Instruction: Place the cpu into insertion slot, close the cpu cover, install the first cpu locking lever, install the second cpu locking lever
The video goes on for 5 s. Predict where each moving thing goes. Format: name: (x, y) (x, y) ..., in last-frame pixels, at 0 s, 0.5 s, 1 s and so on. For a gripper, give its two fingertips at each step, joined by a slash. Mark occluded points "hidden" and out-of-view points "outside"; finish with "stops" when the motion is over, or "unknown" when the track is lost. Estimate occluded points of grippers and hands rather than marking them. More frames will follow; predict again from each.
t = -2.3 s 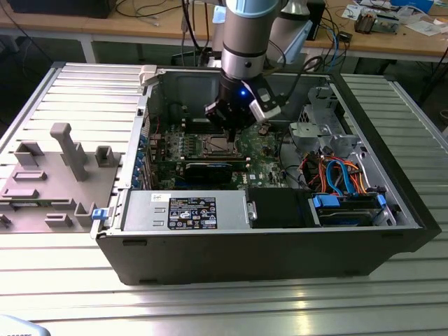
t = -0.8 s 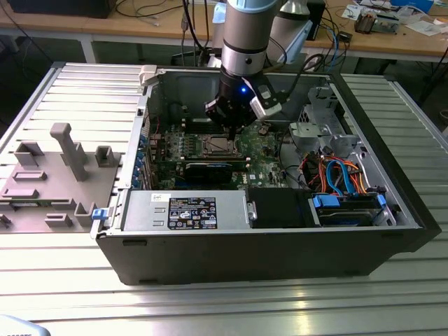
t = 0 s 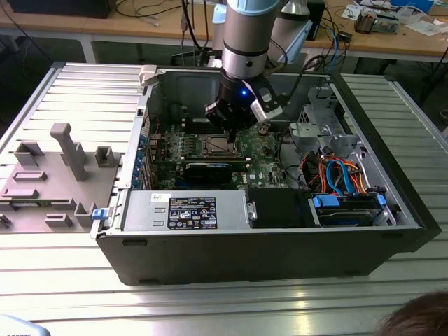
gripper: (231, 146)/(231, 146) (231, 147)/(231, 147) (231, 149)/(231, 149) (231, 150)/(231, 150) (232, 152)/(231, 152) (232, 154)/(231, 154) (232, 156)/(232, 156) (230, 154)/(230, 154) (227, 154)/(227, 154) (225, 155)/(225, 155) (223, 156)/(223, 156)

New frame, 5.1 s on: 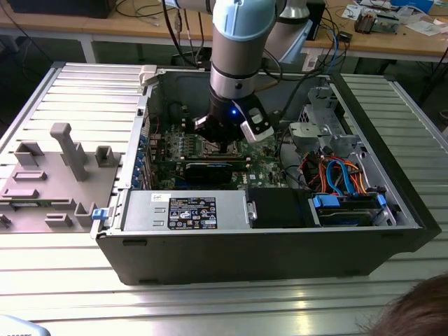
gripper: (223, 156)/(223, 156) (221, 156)/(221, 156) (221, 157)/(220, 157) (219, 158)/(219, 158) (205, 161)/(205, 161) (200, 160)/(200, 160) (200, 161)/(200, 161) (201, 159)/(200, 159) (203, 155)/(202, 155) (206, 152)/(206, 152) (209, 146)/(209, 146)

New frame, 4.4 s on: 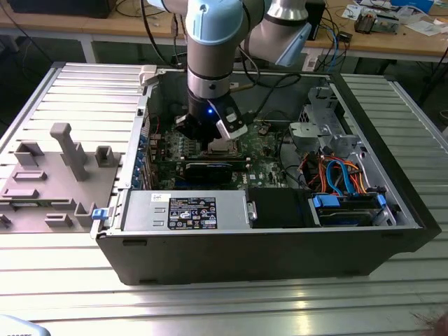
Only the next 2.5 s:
gripper: (205, 153)/(205, 153) (208, 147)/(208, 147) (211, 145)/(211, 145) (217, 148)/(217, 148) (220, 153)/(220, 153) (222, 153)/(221, 153)

